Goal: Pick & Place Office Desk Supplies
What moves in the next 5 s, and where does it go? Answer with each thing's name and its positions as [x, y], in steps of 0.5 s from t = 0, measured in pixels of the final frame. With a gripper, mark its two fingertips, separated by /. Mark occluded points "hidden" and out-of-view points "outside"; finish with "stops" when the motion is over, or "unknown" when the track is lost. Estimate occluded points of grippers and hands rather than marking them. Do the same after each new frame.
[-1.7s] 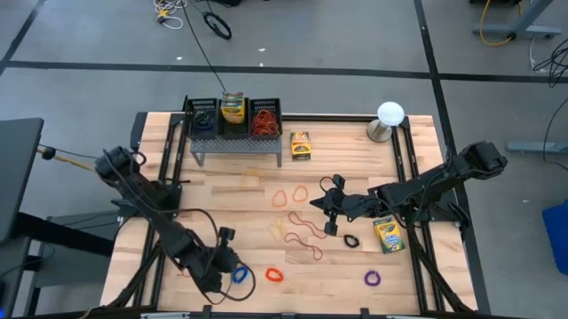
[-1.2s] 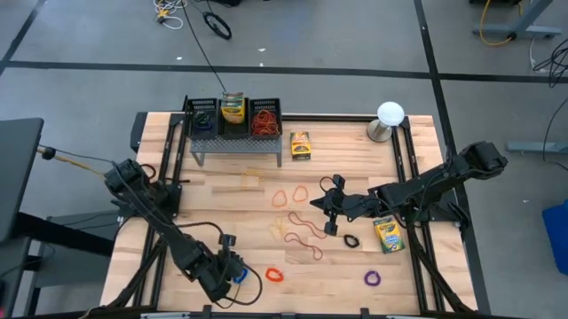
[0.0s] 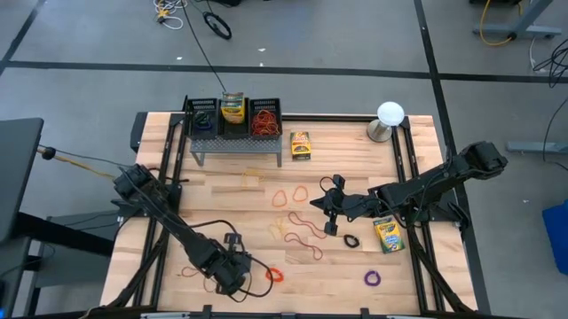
blue hair tie: hidden [240, 274] hidden hidden hidden [224, 175] [210, 117] [203, 108] [204, 118] [203, 127] [203, 130]
robot's left gripper: [241, 265]/[240, 267] [240, 257]/[240, 258] [245, 252]/[243, 264] [237, 252]/[237, 253] [233, 232]/[233, 232] [229, 170]/[229, 170] [195, 101]/[196, 101] [198, 100]/[198, 101] [191, 103]/[198, 109] [193, 110]/[200, 117] [217, 131]/[218, 132]

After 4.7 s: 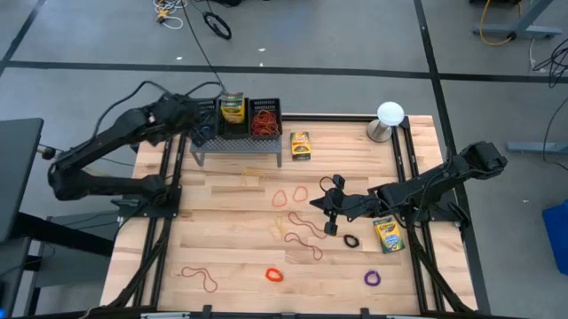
robot's left gripper: [194, 113]/[200, 118] [233, 152]/[233, 153] [242, 182]/[242, 183] stops
robot's right gripper: [310, 203]/[310, 202] [310, 203]/[310, 202] [310, 203]/[310, 202] [309, 201]/[309, 200] [299, 206]/[299, 206] [310, 224]/[310, 224] [309, 242]/[312, 236] [306, 245]/[308, 239] [313, 238]/[313, 238] [313, 231]/[316, 226] [302, 249]/[305, 242]

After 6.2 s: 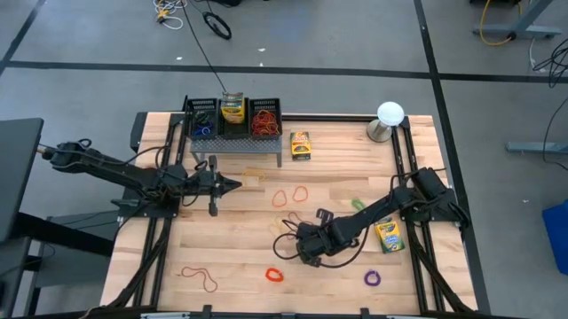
long red rubber band: [302, 243] [305, 235] [307, 227] hidden [261, 121] stops
robot's right gripper: [309, 236]/[309, 236] [306, 223]/[306, 223] [302, 197]/[302, 197] [281, 138]/[281, 138] [268, 109]/[268, 109] [264, 112]/[265, 111] [264, 115]/[269, 111] [285, 144]/[285, 144] [310, 177]/[310, 177] [316, 195]/[316, 195] [335, 197]/[335, 196]

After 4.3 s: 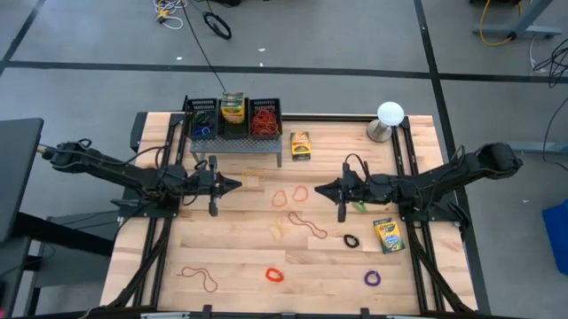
black hair tie: [351, 241] [351, 241] [351, 241] [351, 241] [351, 241] [350, 240] [347, 239] [332, 232] [316, 233] [306, 239] [303, 246]
robot's left gripper: [242, 183]/[242, 185] [243, 181]/[243, 181] [260, 192]/[260, 192] [261, 197]/[261, 197] [261, 197]/[261, 197] [261, 197]/[261, 197] [261, 201]/[261, 201] [268, 216]/[267, 220] [286, 229]/[286, 236] [295, 232]/[296, 240] [299, 236]/[297, 248]
robot's right gripper: [315, 189]/[315, 189] [326, 194]/[326, 193] [352, 205]/[352, 205] [360, 230]/[363, 225] [355, 241]/[360, 233] [352, 242]/[357, 236] [354, 241]/[357, 237] [337, 229]/[338, 229] [322, 227]/[322, 227] [310, 231]/[311, 231] [306, 241]/[306, 241]

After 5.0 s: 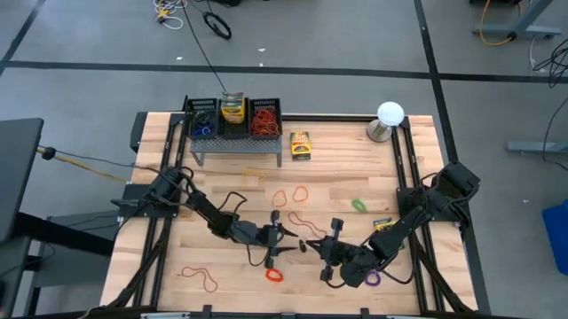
black hair tie: [303, 246] [300, 250] [297, 252] [295, 244] [284, 219] [268, 190] [254, 169] hidden [208, 112] [207, 118] hidden
robot's left gripper: [299, 236]/[297, 248] [301, 245]/[296, 259] [301, 253]/[299, 258] [302, 247]/[301, 249] [291, 218]/[291, 220] [272, 194]/[272, 196] [235, 149]/[236, 151] [209, 113]/[210, 114] [205, 117]/[206, 118] [203, 124]/[206, 127] [200, 115]/[207, 122]
robot's right gripper: [306, 241]/[306, 241] [304, 249]/[304, 248] [302, 248]/[302, 248] [303, 243]/[305, 238] [321, 235]/[321, 234] [314, 230]/[314, 230] [308, 226]/[308, 226] [306, 222]/[306, 222] [306, 223]/[306, 223] [306, 223]/[306, 223] [305, 218]/[305, 218]

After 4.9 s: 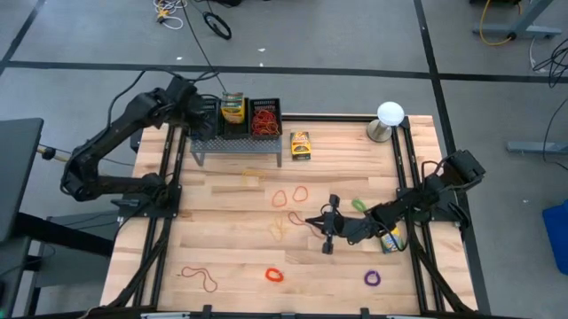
yellow rubber band: [278, 229] [278, 229] [278, 229] [278, 229] [278, 229] [278, 229] [278, 229] [274, 216] [270, 203] [271, 159] [268, 125]
robot's left gripper: [200, 118]/[207, 125] [209, 127]/[211, 132] [242, 178]/[242, 178] [259, 200]/[259, 200] [267, 217]/[267, 218] [280, 230]/[279, 238] [284, 222]/[283, 233] [278, 231]/[278, 232] [269, 211]/[269, 211] [272, 152]/[272, 152] [267, 103]/[267, 103]
robot's right gripper: [305, 220]/[306, 220] [304, 216]/[304, 215] [304, 215]/[304, 215] [304, 222]/[305, 218] [300, 234]/[303, 225] [300, 236]/[303, 226] [297, 236]/[300, 227] stops

